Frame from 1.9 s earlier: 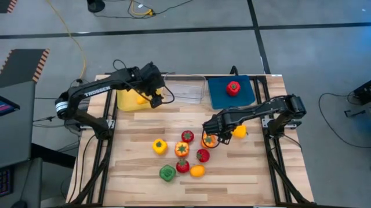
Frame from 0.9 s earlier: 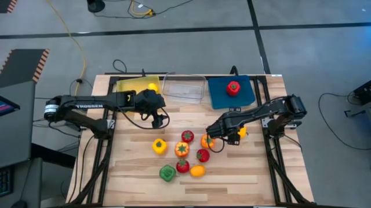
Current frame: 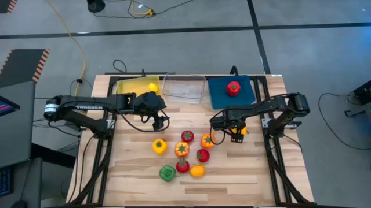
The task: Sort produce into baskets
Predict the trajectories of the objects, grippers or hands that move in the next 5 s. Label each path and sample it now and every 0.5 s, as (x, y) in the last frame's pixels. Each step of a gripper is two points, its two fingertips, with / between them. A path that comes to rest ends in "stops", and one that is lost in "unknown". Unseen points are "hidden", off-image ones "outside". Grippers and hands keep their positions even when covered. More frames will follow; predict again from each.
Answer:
yellow bell pepper: (239, 131) (240, 131) (238, 127) (228, 111) (223, 92) (222, 89) (220, 90) (220, 94) (222, 96) stops
robot's left gripper: (167, 107)/(170, 117) (167, 107)/(170, 117) (168, 107)/(171, 117) (168, 107)/(171, 117) (168, 107)/(171, 117) (169, 107)/(172, 117) (170, 114)/(172, 125) (161, 128)/(162, 139) (158, 133)/(159, 143) (158, 134)/(158, 148) (156, 133)/(157, 149)
robot's right gripper: (241, 134)/(243, 120) (242, 138)/(244, 124) (240, 136)/(242, 124) (227, 116)/(230, 104) (223, 96)/(228, 86) (220, 93)/(226, 83) (220, 94)/(227, 82) stops

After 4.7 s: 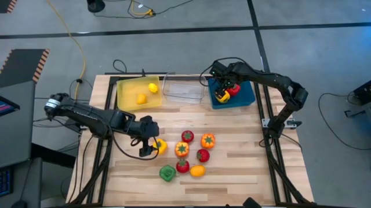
yellow bell pepper: (159, 146) (159, 146) (159, 146) (159, 146) (161, 144) (160, 145) (160, 146) (165, 144) (180, 121) (201, 103) (226, 98)
robot's left gripper: (158, 134)/(158, 149) (156, 134)/(157, 150) (158, 137)/(160, 152) (159, 139)/(161, 153) (160, 137)/(163, 150) (160, 137)/(162, 151) (160, 141)/(161, 151) (164, 137)/(166, 146) (177, 114)/(180, 123) (195, 97)/(199, 106) (222, 94)/(228, 102)
robot's right gripper: (220, 91)/(229, 81) (220, 91)/(229, 81) (220, 91)/(229, 81) (220, 91)/(229, 82) (220, 91)/(229, 81) (220, 91)/(229, 82) (220, 91)/(229, 81) (220, 91)/(229, 81) (221, 87)/(231, 76) (214, 89)/(223, 77) (214, 92)/(222, 79)

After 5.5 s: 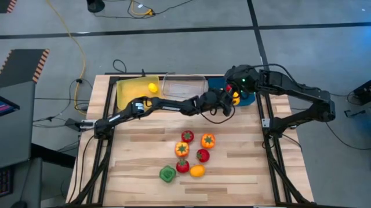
robot's left gripper: (228, 94)/(235, 101) (226, 93)/(233, 99) (227, 93)/(235, 102) (227, 86)/(235, 98) (210, 89)/(216, 102) (191, 92)/(197, 105) (174, 102)/(179, 116) (173, 108)/(177, 121) stops
robot's right gripper: (216, 91)/(224, 78) (216, 90)/(225, 77) (216, 90)/(225, 77) (219, 93)/(227, 80) (223, 91)/(232, 78) (224, 101)/(231, 87) (215, 110)/(223, 98) (209, 127)/(215, 113) (212, 144)/(211, 129) (214, 146)/(208, 132) (214, 143)/(205, 132)

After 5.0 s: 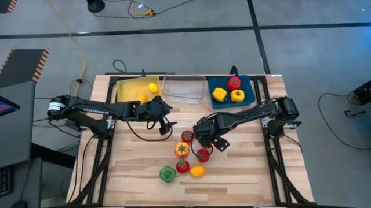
orange tomato: (208, 140) (208, 140) (208, 140) (208, 140) (208, 140) (208, 140) (208, 140) (203, 130) (198, 120) (194, 110) (195, 90)
robot's right gripper: (214, 143)/(204, 132) (214, 143)/(203, 132) (211, 143)/(202, 132) (212, 144)/(204, 132) (213, 144)/(205, 132) (213, 145)/(204, 134) (212, 145)/(206, 134) (211, 144)/(205, 134) (205, 134)/(201, 122) (197, 115)/(195, 103) (195, 93)/(196, 81)

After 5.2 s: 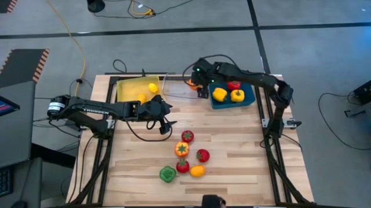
robot's left gripper: (173, 107)/(177, 121) (173, 107)/(177, 121) (173, 107)/(177, 121) (173, 107)/(177, 121) (173, 107)/(177, 121) (173, 107)/(177, 121) (178, 110)/(182, 124) (182, 115)/(186, 129) (189, 125)/(192, 138) (188, 129)/(191, 142) (185, 130)/(190, 142)
robot's right gripper: (196, 90)/(198, 78) (197, 91)/(199, 81) (197, 92)/(199, 81) (197, 92)/(198, 81) (197, 92)/(198, 81) (198, 91)/(200, 79) (194, 80)/(196, 66) (200, 81)/(204, 65) (210, 95)/(212, 78) (212, 110)/(214, 94) (211, 123)/(212, 107)

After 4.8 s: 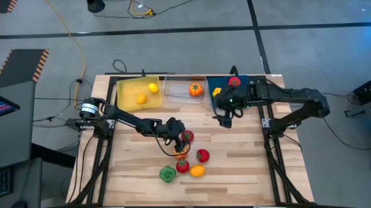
red tomato: (187, 136) (187, 136) (188, 136) (191, 127) (190, 105) (181, 80) (178, 80) (174, 88) stops
robot's left gripper: (185, 130)/(190, 142) (185, 130)/(190, 142) (186, 132)/(189, 140) (189, 128)/(192, 135) (189, 95)/(193, 102) (179, 77)/(184, 83) (175, 77)/(181, 83) (174, 78)/(181, 85) (178, 78)/(184, 86) (179, 84)/(184, 94) (181, 96)/(184, 107)
robot's right gripper: (212, 118)/(214, 102) (207, 128)/(208, 112) (205, 134)/(206, 120) (206, 134)/(207, 119) (206, 131)/(207, 116) (205, 131)/(206, 116) (205, 131)/(206, 116) (204, 131)/(205, 116) (204, 131)/(205, 116) (204, 130)/(205, 115) (204, 139)/(207, 124)

